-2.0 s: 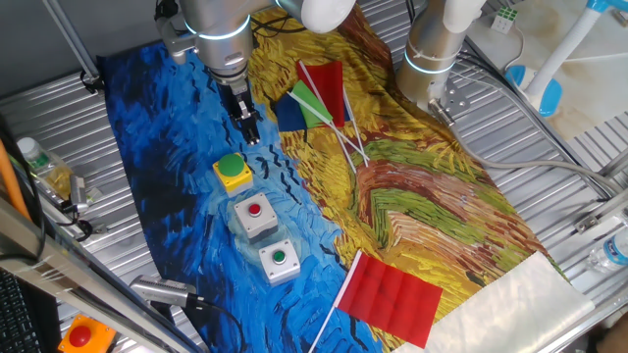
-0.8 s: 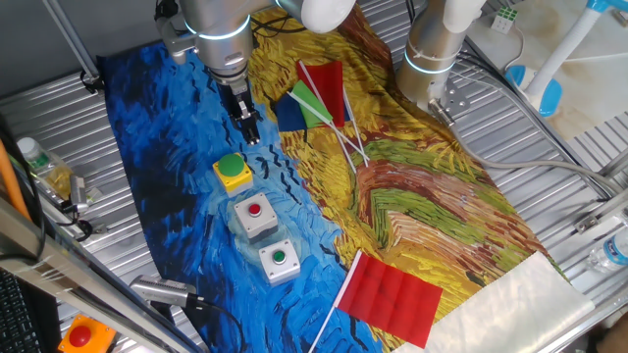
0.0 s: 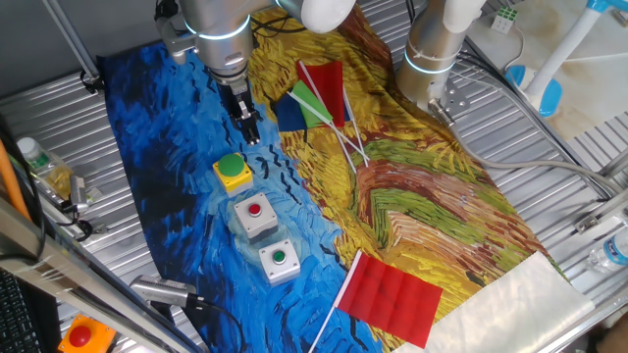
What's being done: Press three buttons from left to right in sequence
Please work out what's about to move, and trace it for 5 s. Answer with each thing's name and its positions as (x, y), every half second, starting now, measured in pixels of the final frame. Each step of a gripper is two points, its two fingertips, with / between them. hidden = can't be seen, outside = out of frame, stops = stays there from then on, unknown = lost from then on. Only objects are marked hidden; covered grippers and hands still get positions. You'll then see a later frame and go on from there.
gripper: (251, 146)/(233, 115) (252, 143)/(234, 121) (246, 136)/(241, 132) (243, 134)/(243, 134) (243, 134)/(243, 134) (243, 134)/(243, 134) (237, 139)/(237, 139) (217, 146)/(217, 146) (217, 143)/(217, 143) (210, 143)/(210, 143) (214, 150)/(214, 150)

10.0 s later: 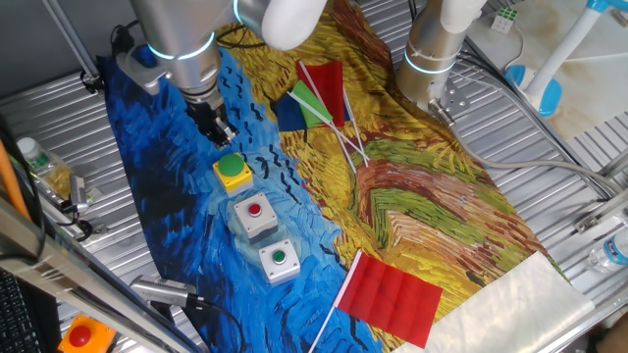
gripper: (221, 150)/(221, 150) (222, 149)/(222, 149) (222, 149)/(222, 149) (222, 151)/(222, 151) (223, 153)/(223, 153) (229, 158)/(229, 158) (230, 162)/(230, 162) (231, 166)/(231, 166) stops

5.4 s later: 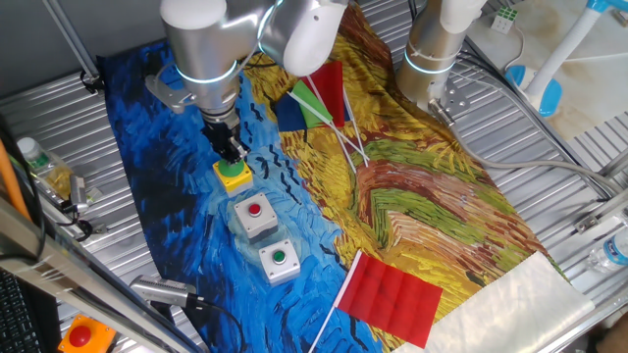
gripper: (232, 167)/(232, 167) (233, 157)/(233, 157) (232, 158)/(232, 158) (231, 158)/(231, 158) (232, 158)/(232, 158) (233, 159)/(233, 159) (234, 159)/(232, 158) (243, 166)/(232, 157) stops

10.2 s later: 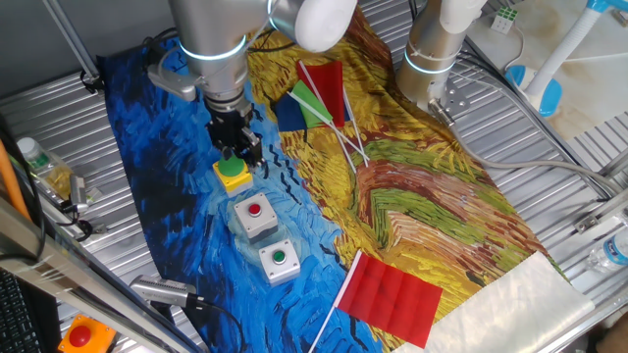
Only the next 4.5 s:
gripper: (249, 170)/(231, 162) (263, 186)/(243, 174) (273, 201)/(253, 187) (280, 205)/(260, 190) (286, 206)/(266, 190) (279, 212)/(260, 196) (280, 213)/(261, 197) (280, 216)/(262, 200) (281, 220)/(263, 204) (279, 221)/(266, 210)

